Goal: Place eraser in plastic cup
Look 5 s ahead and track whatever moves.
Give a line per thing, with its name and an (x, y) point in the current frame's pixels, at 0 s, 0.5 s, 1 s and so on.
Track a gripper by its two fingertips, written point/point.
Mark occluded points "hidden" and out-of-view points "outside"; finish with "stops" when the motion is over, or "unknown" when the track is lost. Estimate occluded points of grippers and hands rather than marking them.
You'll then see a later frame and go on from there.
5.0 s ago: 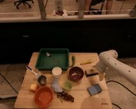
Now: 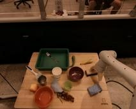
black and beige eraser: (92, 72) (92, 73) (92, 73) (92, 73) (92, 73) (92, 74) (92, 74) (92, 74) stops
robot's right gripper: (98, 79)/(90, 69) (98, 79)/(90, 68) (98, 79)/(90, 68) (97, 78)/(91, 68) (97, 77)/(92, 69) (96, 74)/(95, 73) (98, 73)/(97, 73) (99, 73)/(99, 72) (99, 73)/(99, 72) (98, 72)/(97, 71) (96, 74)/(93, 69)

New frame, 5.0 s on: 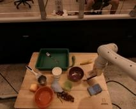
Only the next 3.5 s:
black and beige eraser: (92, 75) (88, 76) (85, 76) (82, 77) (79, 77) (75, 78) (72, 79) (69, 79)
robot's right gripper: (96, 74)/(93, 69) (92, 72)/(91, 69) (88, 71)/(87, 70) (82, 71)/(82, 70) (77, 71)/(76, 70) (74, 72)/(73, 71) (72, 73)/(71, 72) (70, 73)/(70, 73)

